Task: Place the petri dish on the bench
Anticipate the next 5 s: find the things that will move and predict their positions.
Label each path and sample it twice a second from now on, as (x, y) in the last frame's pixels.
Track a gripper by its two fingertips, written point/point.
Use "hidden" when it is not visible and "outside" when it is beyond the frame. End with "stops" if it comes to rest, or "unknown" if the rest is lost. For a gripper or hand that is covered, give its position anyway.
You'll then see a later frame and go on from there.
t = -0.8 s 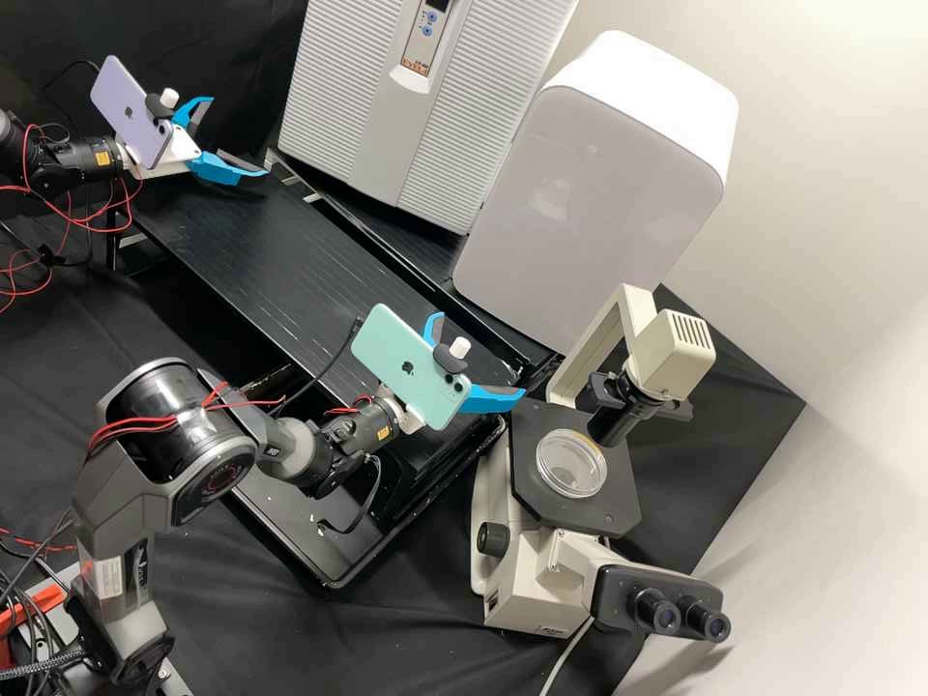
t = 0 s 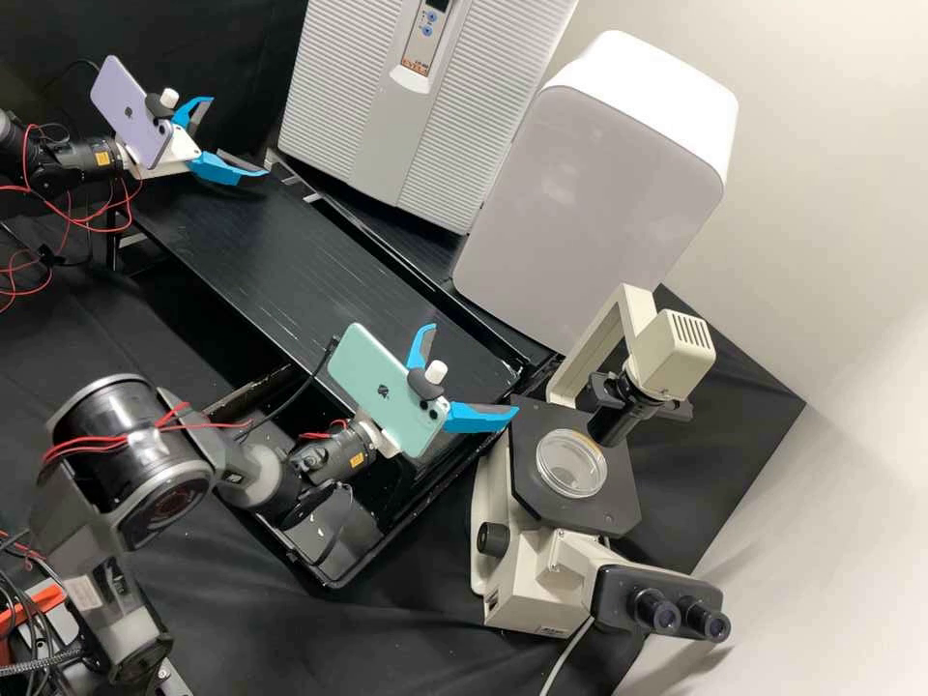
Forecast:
clear petri dish: (571, 463) (571, 463) (571, 463) (571, 463) (571, 463) (571, 462) (571, 461) (563, 457) (533, 432) (467, 378) (419, 355)
right gripper: (435, 325)/(518, 410) (483, 360)/(561, 457) (539, 402)/(609, 505) (543, 404)/(612, 505) (547, 406)/(616, 505) (552, 410)/(616, 497) (557, 416)/(613, 486) (550, 413)/(605, 483) (520, 388)/(576, 455) (447, 336)/(511, 392) (394, 316)/(464, 362)

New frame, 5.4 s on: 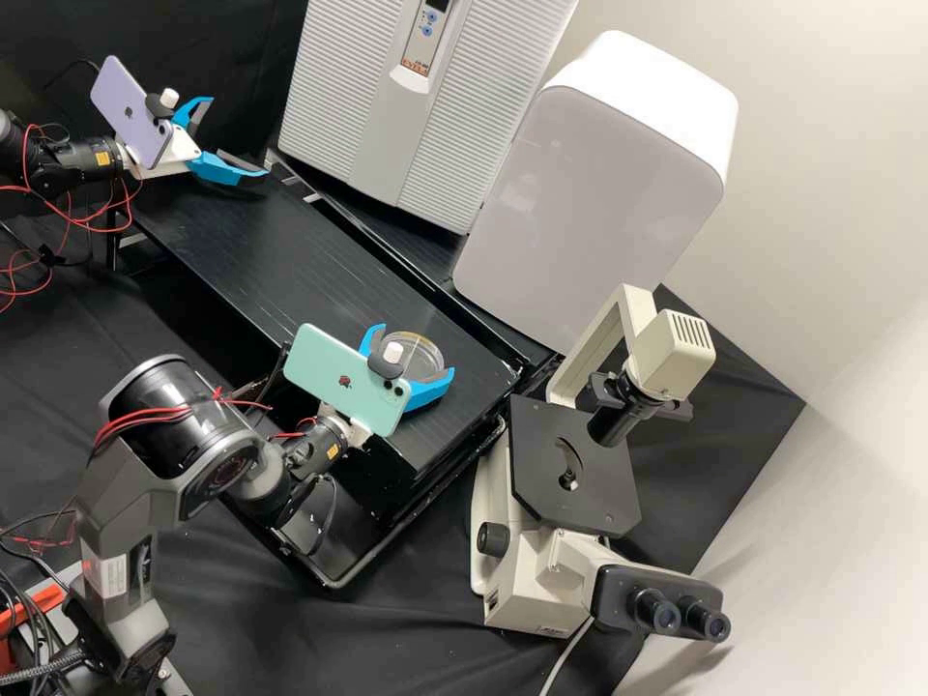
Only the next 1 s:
right gripper: (384, 325)/(454, 368) (389, 330)/(474, 388) (390, 313)/(487, 382)

